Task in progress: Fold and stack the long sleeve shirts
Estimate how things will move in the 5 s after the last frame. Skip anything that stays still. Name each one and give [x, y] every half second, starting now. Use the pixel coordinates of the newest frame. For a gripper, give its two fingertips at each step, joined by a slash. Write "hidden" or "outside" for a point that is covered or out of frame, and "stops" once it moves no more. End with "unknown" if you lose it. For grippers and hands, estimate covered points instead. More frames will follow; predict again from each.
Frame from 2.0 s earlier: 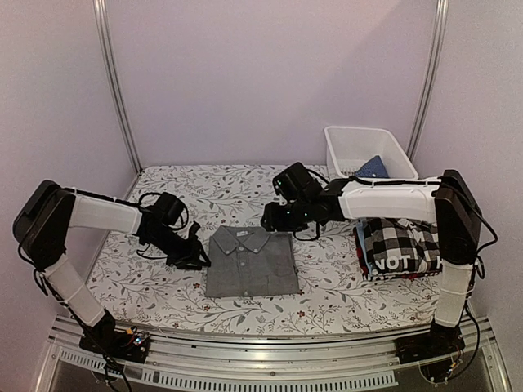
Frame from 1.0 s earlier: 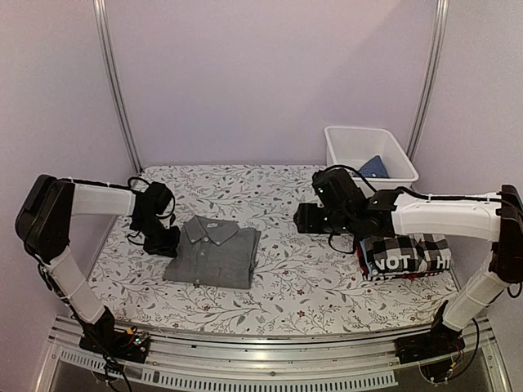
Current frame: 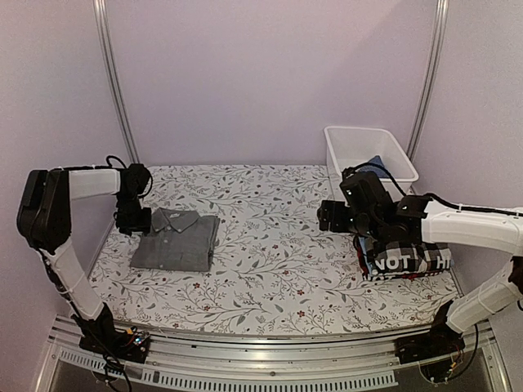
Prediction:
stack of folded shirts with black-and-white plaid shirt: [402, 247] [402, 247] [402, 247] [402, 247] [392, 247] [360, 254] [323, 263] [302, 268] [302, 268] [301, 268] [297, 266]
robot's left gripper: [131, 234]/[145, 234] [183, 205]/[204, 200] [264, 229]/[283, 223] [268, 233]/[287, 228] [265, 237]/[285, 232] [258, 243]/[277, 238] [240, 252]/[257, 247] [233, 273]/[245, 269] [240, 287]/[247, 285] [244, 284]/[251, 282] [247, 277]/[247, 277]
robot's right gripper: [319, 212]/[349, 214] [367, 206]/[395, 218] [412, 207]/[437, 228] [440, 212]/[459, 235] [417, 226]/[434, 248] [381, 231]/[398, 254] [331, 243]/[351, 266] [341, 234]/[367, 247] [310, 244]/[333, 243] [290, 274]/[308, 271] [286, 264]/[311, 261]

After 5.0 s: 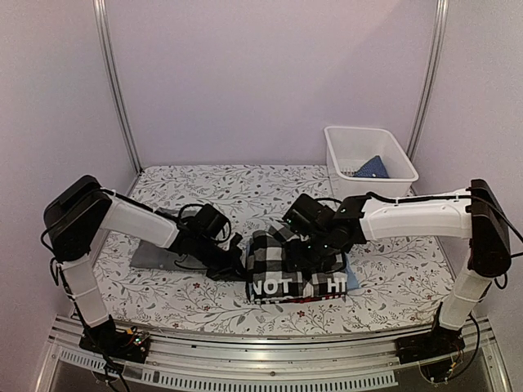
stack of folded shirts with black-and-white plaid shirt: [297, 266] [292, 261] [287, 259] [277, 247] [268, 234] stops
robot's left gripper: [247, 277]/[247, 277] [241, 261]/[241, 261] [241, 262]/[241, 262] [228, 252]/[228, 252] [218, 232]/[221, 231] [164, 222]/[171, 218] [131, 230]/[137, 225] [135, 237]/[142, 232] [140, 242]/[147, 237] [146, 244]/[146, 243] [144, 240]/[144, 240]
robot's right gripper: [286, 264]/[311, 261] [330, 256]/[356, 260] [321, 263]/[339, 273] [304, 238]/[319, 248] [296, 223]/[313, 232] [284, 197]/[305, 204] [194, 212]/[214, 213] [194, 246]/[212, 245] [198, 246]/[217, 245] [200, 248]/[211, 247] [202, 250]/[203, 250]

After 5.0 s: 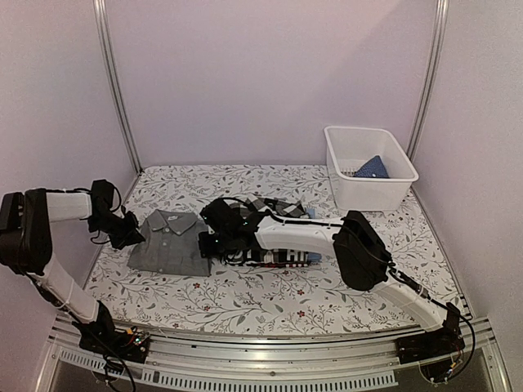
folded grey collared shirt: [172, 244] [168, 237] [174, 220] [219, 207] [260, 211] [271, 221] [272, 228] stops
robot's left gripper: [144, 240]/[144, 240] [139, 229]/[139, 229] [145, 210]/[145, 210] [193, 190]/[193, 190] [234, 199]/[234, 199] [238, 209]/[238, 209] [234, 227]/[235, 227] [226, 222]/[229, 220] [228, 205]/[234, 202] [245, 204]/[258, 201] [238, 195]/[250, 192]
robot's right gripper: [202, 250]/[203, 250] [193, 232]/[194, 232] [198, 212]/[199, 212] [251, 203]/[252, 203] [296, 208]/[297, 208] [310, 219]/[310, 219] [312, 219]/[328, 219] [291, 238]/[308, 237] [301, 236]/[326, 236] [313, 221]/[336, 231] [300, 226]/[320, 238]

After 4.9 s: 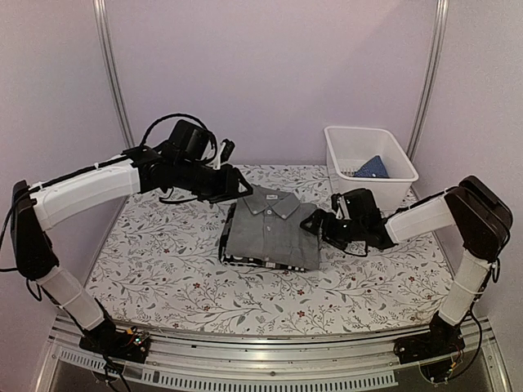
folded grey collared shirt: [273, 229] [245, 231] [203, 240] [199, 241] [199, 241] [181, 238] [151, 232] [144, 228] [137, 224] stops
stack of folded shirts with black-and-white plaid shirt: [268, 236] [243, 237] [204, 244] [200, 245] [200, 245] [183, 242] [153, 236] [146, 233] [139, 230] stops
robot's left gripper: [240, 195]/[252, 192] [226, 194]/[238, 190] [215, 193]/[226, 189] [244, 221]/[256, 218] [260, 251]/[273, 251] [238, 251]/[251, 251] [189, 240]/[201, 238] [178, 230]/[190, 228] [198, 199]/[215, 196] [200, 171]/[226, 168] [186, 181]/[212, 179]
robot's right gripper: [302, 224]/[322, 237] [276, 223]/[295, 235] [222, 233]/[243, 243] [275, 195]/[296, 209] [307, 195]/[332, 208] [308, 203]/[334, 215] [302, 211]/[328, 222] [299, 214]/[326, 224] [297, 208]/[324, 218] [297, 183]/[327, 189] [322, 179]/[351, 185]

